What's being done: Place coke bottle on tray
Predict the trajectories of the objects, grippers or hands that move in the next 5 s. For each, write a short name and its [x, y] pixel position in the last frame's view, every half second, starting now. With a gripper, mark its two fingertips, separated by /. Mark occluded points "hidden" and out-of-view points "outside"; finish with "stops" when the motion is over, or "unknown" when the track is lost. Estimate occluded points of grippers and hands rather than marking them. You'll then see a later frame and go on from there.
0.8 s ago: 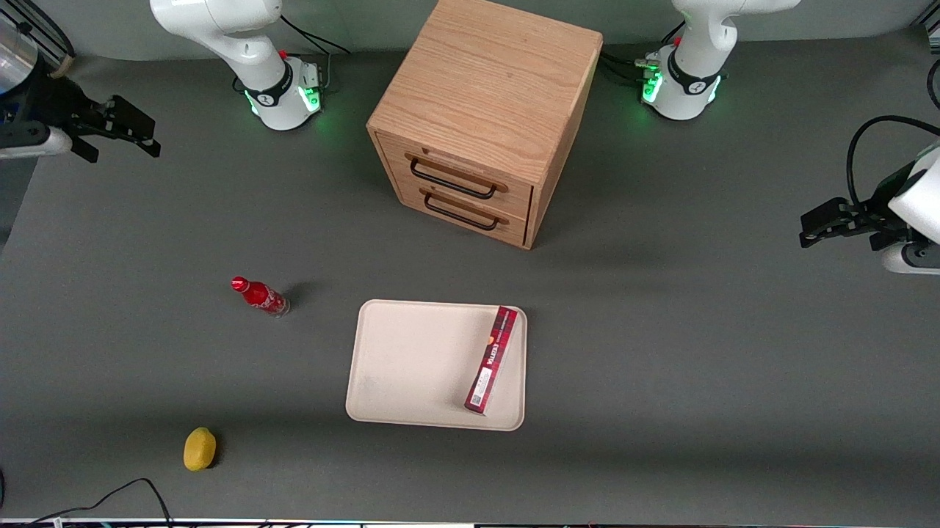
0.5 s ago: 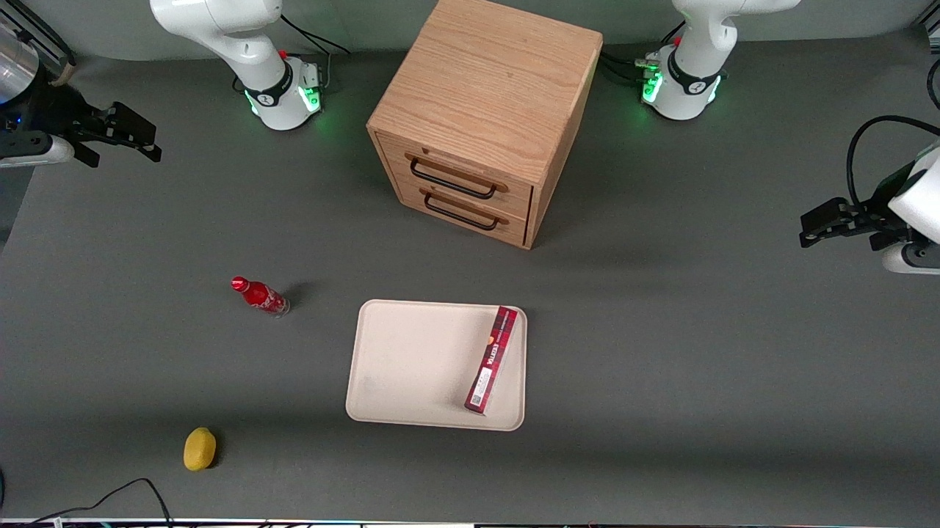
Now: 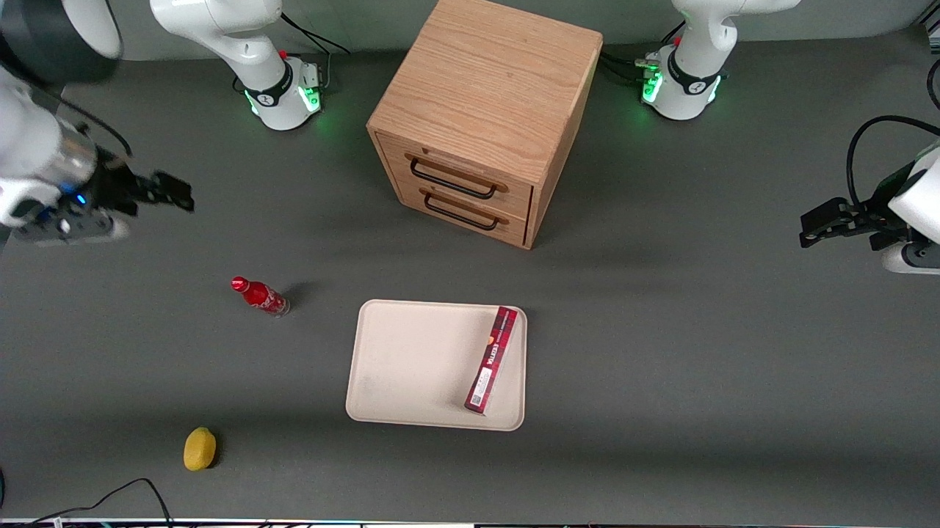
red coke bottle: [261, 296] [261, 296] [261, 296] [261, 296] [254, 284] [197, 221] [224, 229] [332, 321] [374, 371] [368, 378] [366, 378]
gripper: [137, 209]/[189, 205] [199, 266]/[243, 262] [216, 277]/[255, 272] [232, 282]/[253, 280] [232, 276]/[245, 274] [147, 184]/[164, 181] [176, 202]/[194, 202] [339, 316]/[354, 321] [361, 357]/[374, 361] [351, 362]/[367, 367] [319, 337]/[364, 350]

